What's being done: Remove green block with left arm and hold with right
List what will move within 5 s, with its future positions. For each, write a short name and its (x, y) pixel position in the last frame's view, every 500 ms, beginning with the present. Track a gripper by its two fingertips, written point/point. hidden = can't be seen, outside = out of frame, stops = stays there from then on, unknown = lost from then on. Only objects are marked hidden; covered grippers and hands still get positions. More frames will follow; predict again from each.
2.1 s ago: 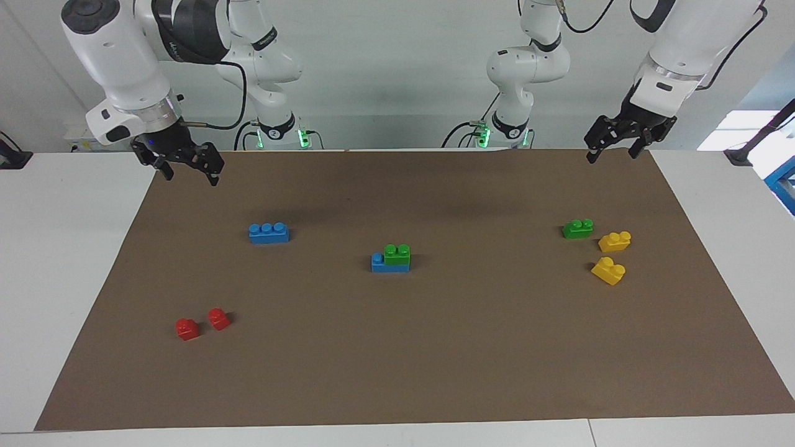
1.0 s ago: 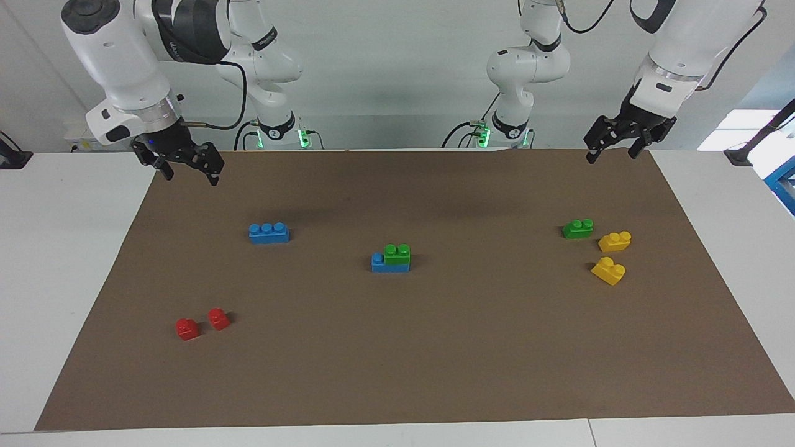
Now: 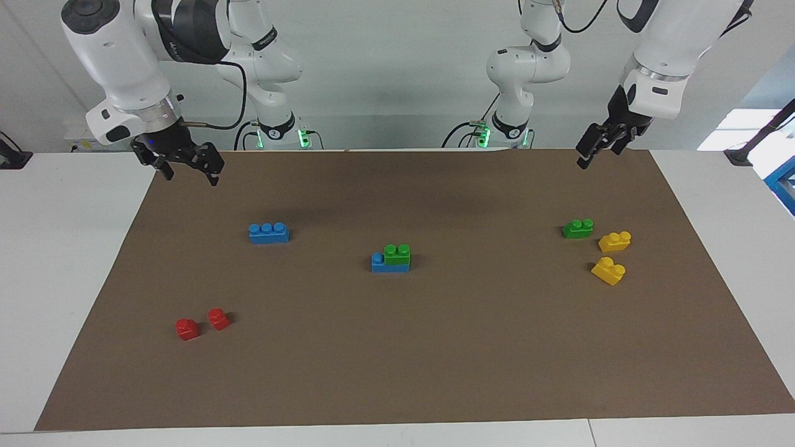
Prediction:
robot's left gripper: (584, 166)/(615, 152) (563, 177)/(564, 150) (568, 179)/(557, 151) (523, 183)/(512, 154) (463, 199)/(454, 172) (424, 227)/(415, 199) (413, 245)/(404, 217) (409, 261)/(400, 233) stops
robot's right gripper: (172, 177)/(214, 182) (172, 177)/(214, 182) (172, 177)/(214, 182) (172, 177)/(214, 182) (172, 177)/(214, 182) (172, 177)/(214, 182) (172, 177)/(214, 182) (172, 177)/(213, 182) (170, 175)/(211, 181) (180, 175)/(216, 184) (244, 190)/(259, 211)

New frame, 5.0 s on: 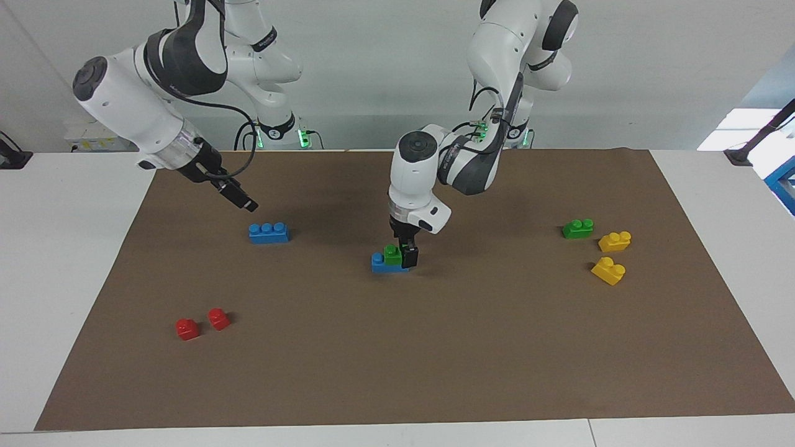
green block: (397, 255) (397, 255) (397, 255) (397, 255) (397, 255) (397, 255) (399, 251) (399, 251) (400, 250) (407, 241) (425, 237)
robot's left gripper: (406, 266)/(398, 238) (406, 265)/(398, 237) (406, 266)/(399, 238) (408, 267)/(400, 240) (408, 268)/(399, 241) (408, 269)/(399, 242) (410, 271)/(400, 244) (407, 264)/(402, 249) (407, 261)/(404, 250) (413, 250)/(409, 240) (431, 244)/(427, 233)
robot's right gripper: (239, 189)/(255, 208) (310, 215)/(312, 245) (347, 232)/(346, 263) (364, 238)/(364, 269) (376, 245)/(374, 275) (384, 247)/(383, 274) (393, 253)/(394, 264) stops

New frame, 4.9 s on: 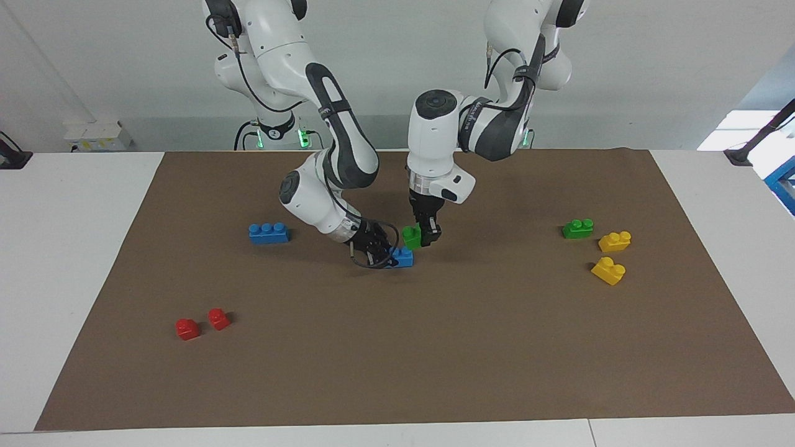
green block: (415, 236) (459, 241) (514, 249) (551, 249) (557, 258) (558, 265) stops
blue block: (394, 258) (384, 258) (325, 262) (274, 270) (262, 272) stops
robot's left gripper: (426, 245)/(422, 235) (468, 248)/(464, 237) (530, 260)/(529, 248) (560, 261)/(563, 251) (559, 270)/(562, 261) (557, 273)/(561, 264) (557, 279)/(568, 256) (583, 254)/(601, 232) (602, 219)/(633, 205) (604, 168)/(643, 160) (608, 148)/(648, 141)
robot's right gripper: (394, 254)/(395, 264) (386, 254)/(388, 264) (318, 259)/(319, 270) (265, 267)/(265, 278) (262, 268)/(263, 279) (260, 257)/(260, 277) (244, 204)/(252, 230) (209, 167)/(245, 173) (191, 161)/(233, 164) stops

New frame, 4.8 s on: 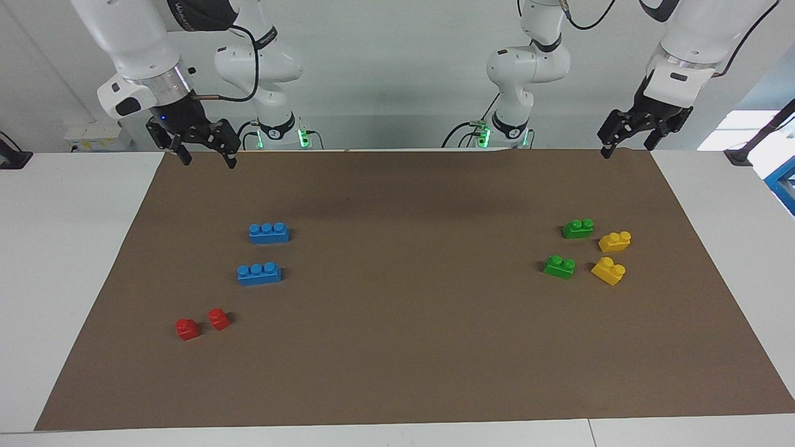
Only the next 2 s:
robot's left gripper: (608, 155)/(648, 147) (602, 139)/(642, 132) (604, 154)/(644, 148) (602, 164)/(641, 158) (604, 164)/(644, 159)

